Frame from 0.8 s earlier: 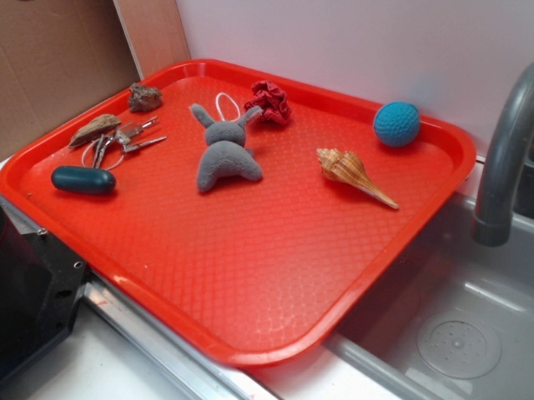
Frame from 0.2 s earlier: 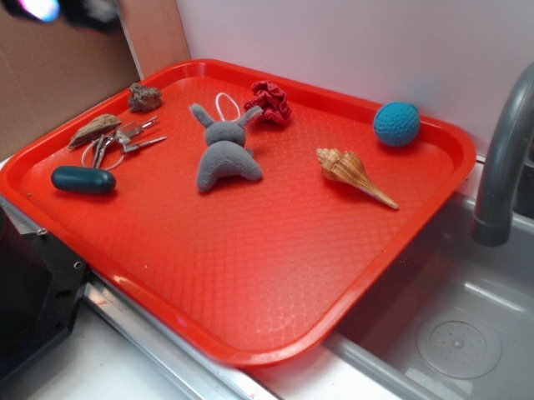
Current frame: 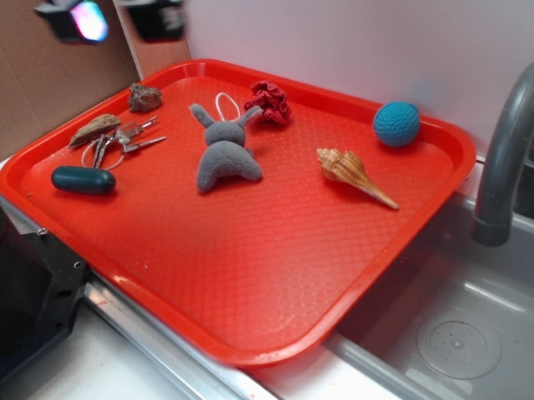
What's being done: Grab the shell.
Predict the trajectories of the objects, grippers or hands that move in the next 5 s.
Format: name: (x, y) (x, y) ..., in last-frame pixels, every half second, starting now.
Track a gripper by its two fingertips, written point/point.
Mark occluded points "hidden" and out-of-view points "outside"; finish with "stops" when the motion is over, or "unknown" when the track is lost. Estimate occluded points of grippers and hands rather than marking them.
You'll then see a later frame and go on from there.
orange spiral seashell: (350, 173) (350, 173) (355, 172) (367, 171) (371, 173) (373, 176) (372, 179) (367, 182) (362, 184) (320, 140) (253, 65)
robot's right gripper: (115, 39)/(178, 34) (252, 91)/(327, 75) (261, 101)/(335, 82) (341, 144)/(411, 127) (334, 134)/(406, 123) (321, 76)/(401, 55) (328, 128)/(409, 117) (332, 154)/(406, 149) (322, 174)/(393, 172) (338, 182)/(392, 181) (304, 95)/(354, 97)

